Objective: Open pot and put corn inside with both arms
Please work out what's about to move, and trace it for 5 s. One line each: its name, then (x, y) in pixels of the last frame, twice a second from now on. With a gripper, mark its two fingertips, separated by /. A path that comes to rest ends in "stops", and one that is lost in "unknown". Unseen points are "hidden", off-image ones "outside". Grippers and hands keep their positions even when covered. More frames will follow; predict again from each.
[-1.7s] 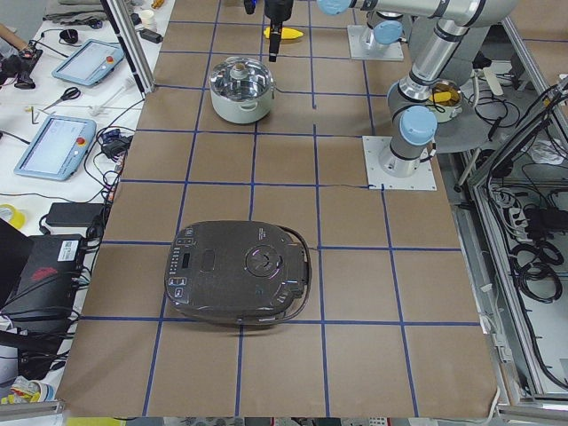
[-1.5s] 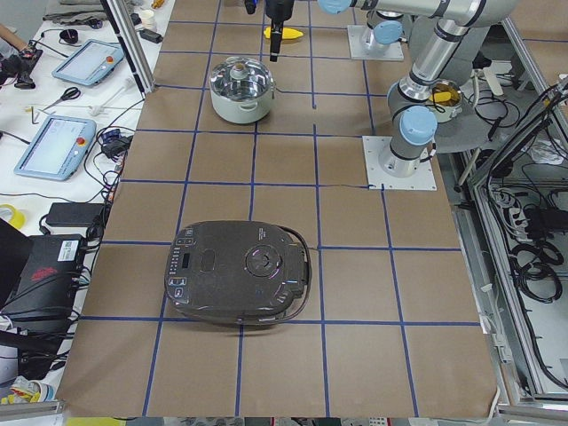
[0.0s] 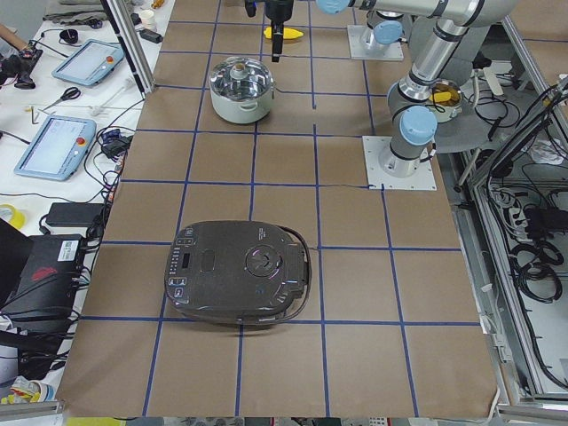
right gripper: (275, 62)/(277, 52) (272, 63)/(274, 53) (269, 62)/(270, 52) (264, 60)/(265, 50) (262, 60)/(262, 51) (259, 61)/(259, 51) (257, 62)/(257, 52) (254, 62)/(254, 52) (237, 65)/(238, 56) (235, 70)/(236, 61) (233, 75)/(234, 66)

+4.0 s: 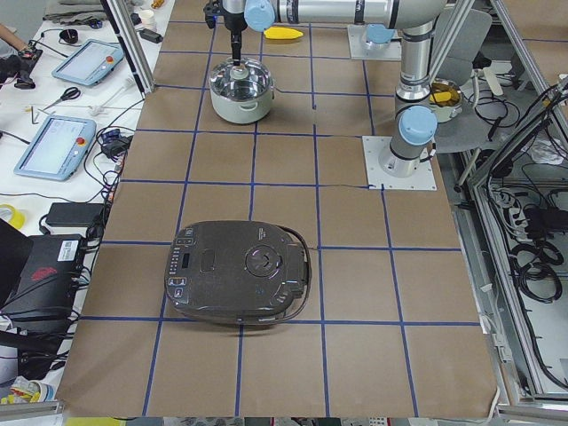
glass pot lid: (240, 77) (240, 77) (240, 77) (240, 77) (239, 75) (235, 69) (234, 83) (237, 124) (240, 165) (242, 181) (243, 184)
yellow corn cob: (283, 33) (283, 33) (283, 33) hidden hidden hidden (278, 32) (265, 31) (252, 30) (246, 42) (245, 60)
right gripper: (236, 65)/(237, 56) (235, 70)/(236, 61) (234, 75)/(234, 66) (236, 76)/(237, 67) (236, 74)/(236, 65) (232, 66)/(232, 60) (231, 80)/(231, 75) (233, 122)/(233, 116) (235, 164)/(235, 158) (238, 180)/(238, 174) (240, 182)/(240, 176)
left gripper: outside outside (274, 32)/(274, 25) (275, 36)/(275, 29) (276, 38)/(276, 31) (276, 38)/(276, 31) (270, 37)/(270, 30) (256, 35)/(256, 28) (243, 33)/(243, 26) (236, 44)/(236, 37) (234, 64)/(234, 56)

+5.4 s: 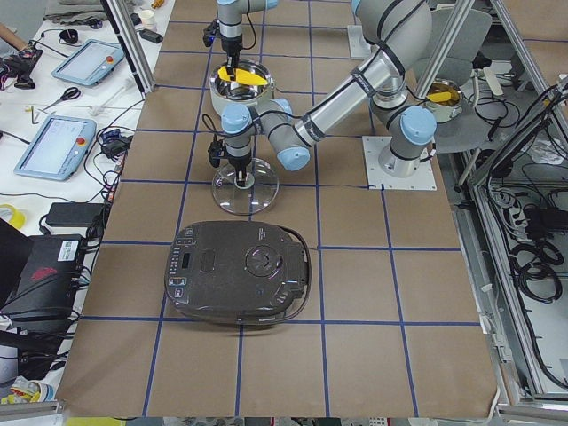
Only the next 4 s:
yellow corn cob: (243, 76) (242, 83) (240, 88) stops
right gripper: (242, 185)/(242, 178) (243, 185)/(243, 177) (243, 185)/(243, 176) (243, 185)/(243, 176) (243, 181)/(243, 172) (242, 150)/(242, 141) (241, 119)/(241, 109) (241, 87)/(241, 77) (255, 55)/(255, 46)
left gripper: (233, 80)/(233, 73) (233, 85)/(234, 78) (233, 78)/(235, 71) (233, 50)/(238, 40) (233, 25)/(240, 12) outside outside outside outside

